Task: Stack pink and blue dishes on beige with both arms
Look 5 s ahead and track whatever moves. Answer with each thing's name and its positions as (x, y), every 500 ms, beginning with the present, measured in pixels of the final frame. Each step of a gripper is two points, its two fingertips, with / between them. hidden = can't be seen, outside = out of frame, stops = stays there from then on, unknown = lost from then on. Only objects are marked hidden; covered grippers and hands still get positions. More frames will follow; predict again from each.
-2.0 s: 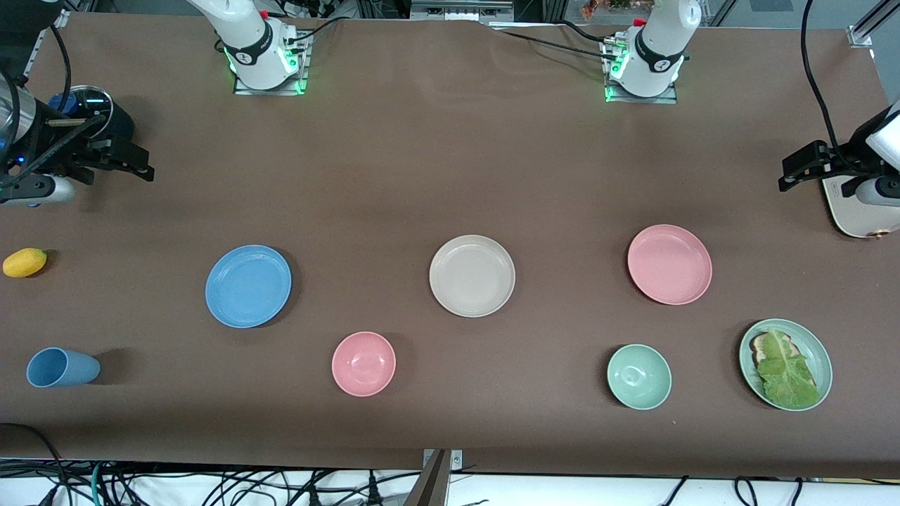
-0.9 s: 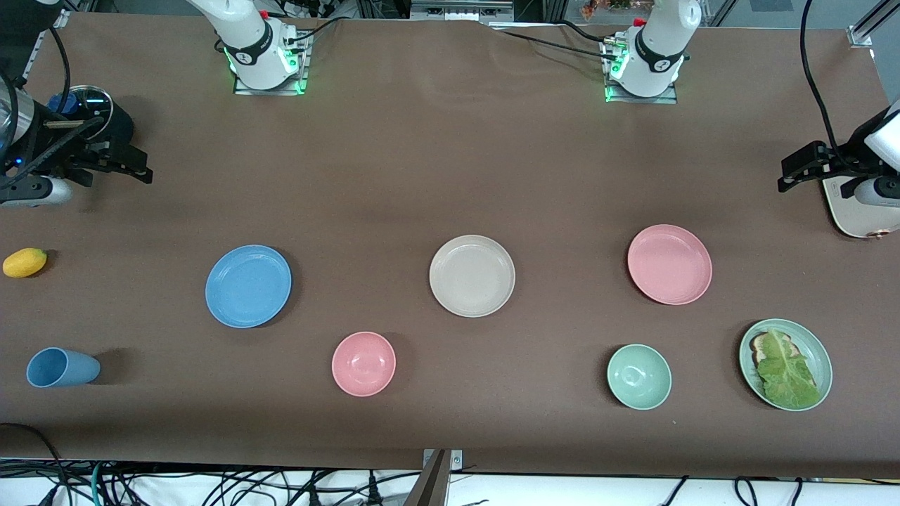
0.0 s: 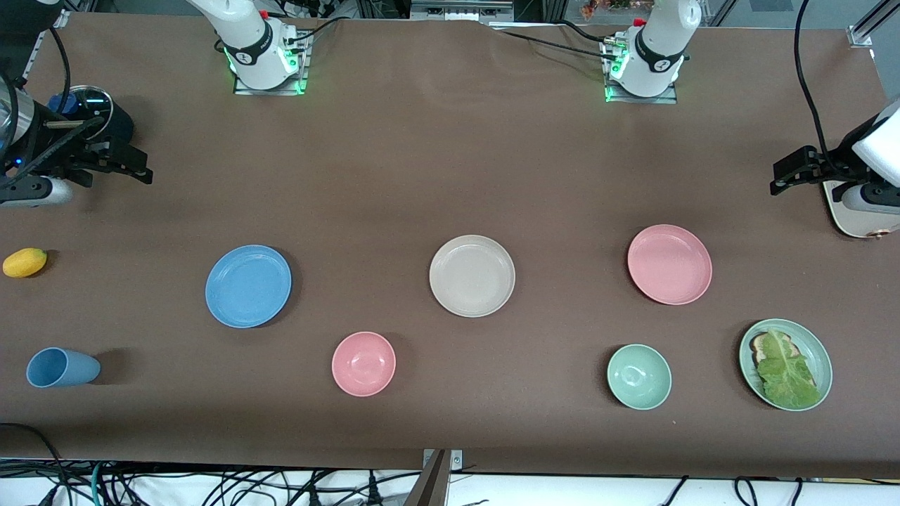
pink plate: (669, 264) (669, 264) (669, 264) (669, 264) (669, 264) (669, 264) (669, 264) (669, 264) (669, 264) (659, 266) (612, 263)
robot's left gripper: (773, 189)/(831, 195) (773, 189)/(831, 195) (773, 189)/(831, 195) (770, 191)/(827, 198) (758, 203)/(811, 210) (735, 227)/(780, 232) (719, 258)/(759, 261) (703, 272)/(739, 275) (700, 268)/(725, 271) (697, 271)/(699, 271) (669, 257)/(671, 257)
robot's right gripper: (93, 182)/(148, 179) (93, 182)/(148, 179) (93, 182)/(148, 179) (88, 183)/(143, 181) (78, 187)/(134, 186) (78, 190)/(135, 188) (103, 205)/(157, 202) (110, 213)/(163, 211) (146, 254)/(193, 252) (162, 279)/(203, 277) (180, 279)/(218, 277)

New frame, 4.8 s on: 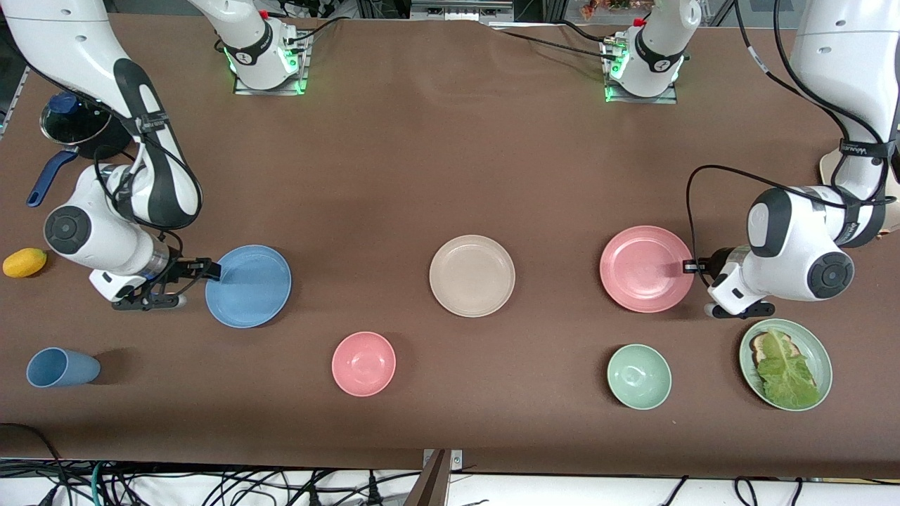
pink plate: (647, 268) (568, 257) (512, 265) (477, 274) stops
blue plate: (249, 285) (249, 285) (249, 285) (249, 285) (249, 285) (249, 280) (246, 278) (258, 279) (326, 275) (411, 262) (445, 265)
robot's left gripper: (689, 264)/(690, 264) (616, 250)/(618, 250) (528, 254)/(530, 254) (513, 266)/(525, 263) (539, 279)/(576, 270) (605, 286)/(644, 279) (666, 282)/(706, 276) (693, 276)/(737, 273) (745, 247)/(796, 246) (763, 220)/(817, 218) (766, 210)/(822, 209)
robot's right gripper: (176, 279)/(214, 277) (182, 278)/(219, 276) (189, 277)/(220, 276) (197, 277)/(216, 276) (201, 276)/(214, 276) (205, 277)/(210, 276) (205, 278)/(207, 277) (198, 284)/(200, 284) (274, 275)/(276, 275) (373, 247)/(375, 248) (418, 246)/(420, 247)

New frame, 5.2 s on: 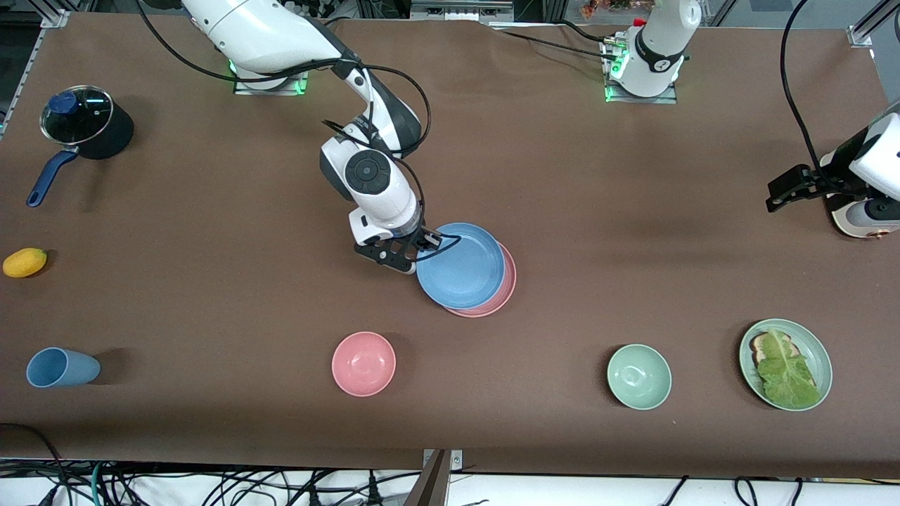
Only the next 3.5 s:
robot's right gripper: (420, 248)/(421, 248) (430, 248)/(431, 249) (431, 254)/(432, 255) (431, 256)/(433, 257) (416, 259)/(436, 268) (325, 273)/(365, 286) (192, 264)/(239, 270) (122, 211)/(176, 213)

